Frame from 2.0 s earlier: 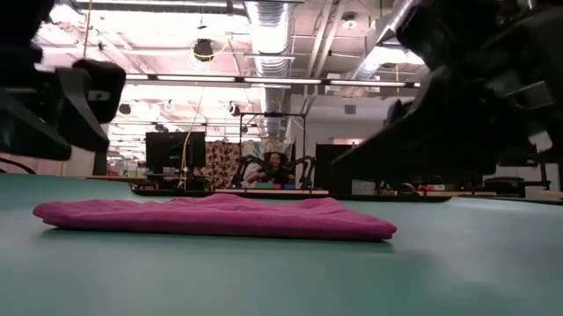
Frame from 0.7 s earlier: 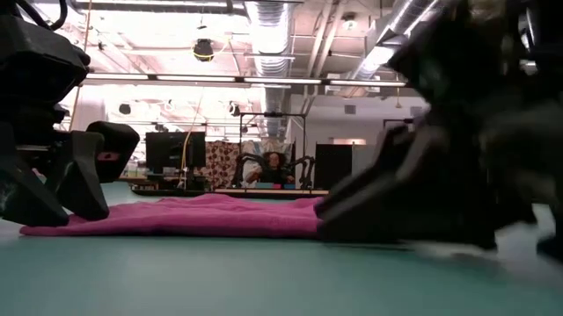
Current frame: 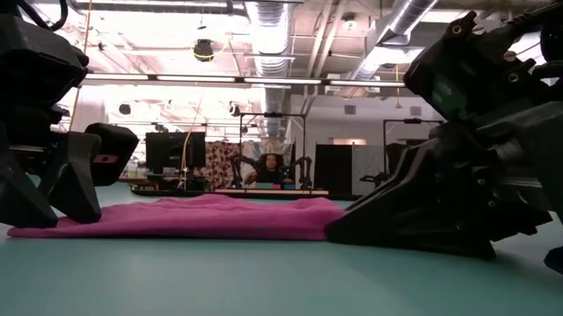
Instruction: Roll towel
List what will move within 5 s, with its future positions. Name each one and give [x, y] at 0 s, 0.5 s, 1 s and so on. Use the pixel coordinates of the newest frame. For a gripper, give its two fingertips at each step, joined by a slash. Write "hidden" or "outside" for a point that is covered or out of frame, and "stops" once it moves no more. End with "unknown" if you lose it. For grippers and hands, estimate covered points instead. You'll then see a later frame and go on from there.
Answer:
pink towel: [202, 219] [195, 218] [198, 212] [197, 201] [196, 197] [195, 195] [195, 194] [200, 205] [206, 206] [212, 206] [212, 206]
robot's left gripper: [78, 240]/[38, 250] [112, 129]/[77, 128] [112, 238]/[99, 241] [83, 244]/[69, 246] [81, 207]/[67, 206] [67, 89]/[66, 88] [28, 130]/[28, 130] [123, 178]/[123, 178] [111, 214]/[111, 214] stops
robot's right gripper: [335, 314]/[338, 294] [321, 296]/[322, 294] [313, 224]/[314, 225] [293, 200]/[294, 201] [301, 223]/[303, 224] [299, 222]/[300, 223] [295, 220]/[297, 221] [294, 219]/[295, 219] [286, 208]/[290, 211] [289, 154]/[302, 165] [290, 161]/[291, 161]

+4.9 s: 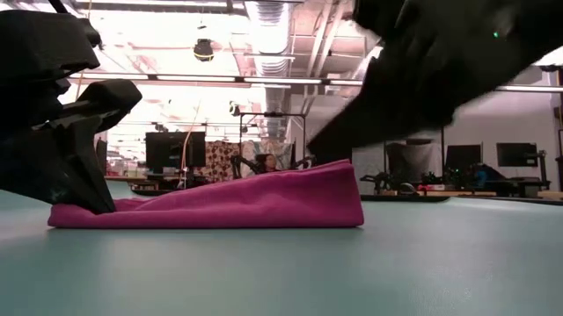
pink towel: [213, 205] [209, 210] [186, 213] [184, 213] [183, 213] [183, 213] [188, 213] [194, 213] [198, 213] [208, 213] [213, 213]
robot's left gripper: [108, 216]/[108, 216] [105, 219]/[105, 219] [95, 194]/[95, 195] [122, 143]/[122, 143] [102, 215]/[102, 215] [95, 231]/[95, 231] [95, 232]/[95, 232] [141, 182]/[141, 182] [138, 166]/[138, 166] [155, 177]/[155, 177] [124, 93]/[124, 93]
robot's right gripper: [294, 150]/[296, 151] [286, 184]/[286, 184] [283, 237]/[284, 236] [284, 240]/[285, 239] [280, 220]/[281, 219] [253, 179]/[253, 179] [288, 218]/[288, 217] [301, 219]/[301, 219] [305, 221]/[306, 220] [306, 195]/[308, 195] [305, 155]/[305, 155]

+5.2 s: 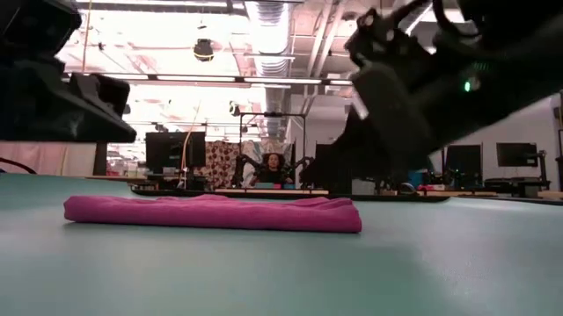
pink towel: [213, 213] [213, 214] [214, 214] [213, 214] [207, 215] [201, 215] [194, 214] [195, 214] [199, 214] [198, 211] [191, 203]
robot's left gripper: [130, 130]/[130, 130] [134, 198]/[134, 198] [131, 219]/[131, 219] [126, 224]/[126, 224] [120, 229]/[120, 229] [114, 235]/[114, 235] [107, 142]/[107, 142] [112, 208]/[112, 208] [85, 236]/[85, 236] [62, 245]/[62, 245] [53, 180]/[53, 180]
robot's right gripper: [293, 181]/[293, 181] [294, 231]/[295, 231] [286, 150]/[289, 150] [275, 172]/[283, 160] [298, 305]/[308, 270] outside/[313, 294] [311, 302]/[312, 299] [304, 298]/[305, 295] [326, 256]/[326, 256] [307, 229]/[309, 232] [283, 200]/[286, 204]

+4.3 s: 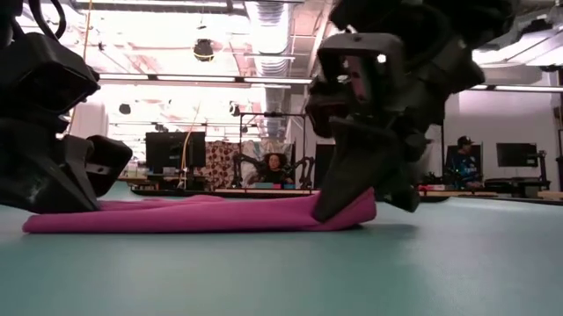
pink towel: [201, 214] [194, 206] [187, 198] [186, 193] [193, 191] [200, 190] [221, 192] [248, 193] [261, 195] [268, 199] [270, 200]
robot's left gripper: [71, 242]/[71, 242] [52, 216]/[52, 216] [49, 132]/[49, 132] [50, 145]/[50, 145] [69, 173]/[69, 173] [95, 186]/[95, 186] [123, 179]/[123, 179] [161, 173]/[161, 173] [182, 188]/[182, 188] [192, 206]/[192, 206] [187, 214]/[187, 214]
robot's right gripper: [318, 240]/[320, 243] [293, 214]/[295, 218] [276, 194]/[279, 198] [262, 170]/[265, 174] [262, 173]/[264, 176] [260, 169]/[262, 172] [265, 175]/[267, 178] [267, 176]/[270, 180] [269, 176]/[271, 180] [270, 185]/[274, 192] [281, 200]/[293, 213]

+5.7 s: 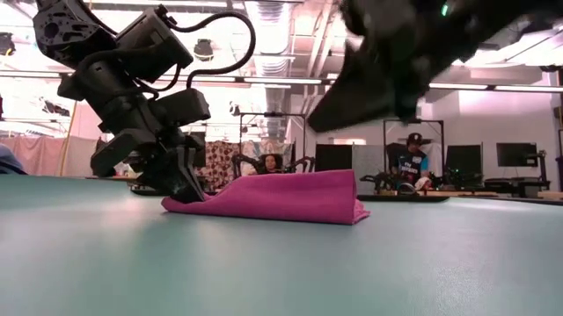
pink towel: [270, 199] [269, 201] [267, 202] [265, 202] [263, 203] [263, 205] [264, 208] [265, 208] [263, 209] [262, 210] [257, 210]
robot's left gripper: [191, 212]/[191, 212] [195, 210]/[195, 210] [200, 206]/[200, 206] [207, 138]/[207, 138] [230, 180]/[230, 180] [208, 212]/[208, 212] [198, 218]/[198, 218] [209, 205]/[209, 205] [205, 112]/[205, 112] [200, 175]/[200, 175] [175, 224]/[175, 224]
robot's right gripper: [298, 128]/[305, 133] [295, 184]/[296, 184] [317, 206]/[318, 206] [332, 221]/[333, 221] [334, 222]/[335, 222] [338, 227]/[339, 227] [288, 158]/[289, 158] [261, 224]/[262, 223] [271, 255]/[272, 254] [268, 254]/[269, 253] [266, 253]/[267, 252]

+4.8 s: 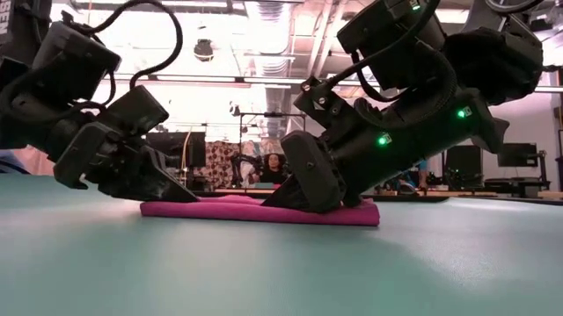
pink towel: [259, 211] [254, 210] [252, 210] [248, 209] [248, 209] [248, 209] [248, 209] [246, 208] [251, 205] [263, 200] [270, 197]
robot's left gripper: [187, 215]/[187, 215] [170, 227]/[170, 227] [168, 228]/[168, 228] [162, 232]/[162, 232] [157, 236]/[157, 236] [158, 235]/[158, 235] [158, 235]/[158, 235] [157, 234]/[157, 234] [152, 233]/[152, 233] [145, 221]/[145, 221] [151, 155]/[151, 155]
robot's right gripper: [269, 257]/[270, 256] [250, 181]/[252, 180] [314, 152]/[314, 152] [322, 243]/[323, 243] [313, 125]/[316, 127] [323, 214]/[325, 195] [332, 273]/[338, 248] [340, 274]/[346, 259] [339, 247]/[340, 246] [317, 160]/[319, 163] [338, 209]/[340, 211]

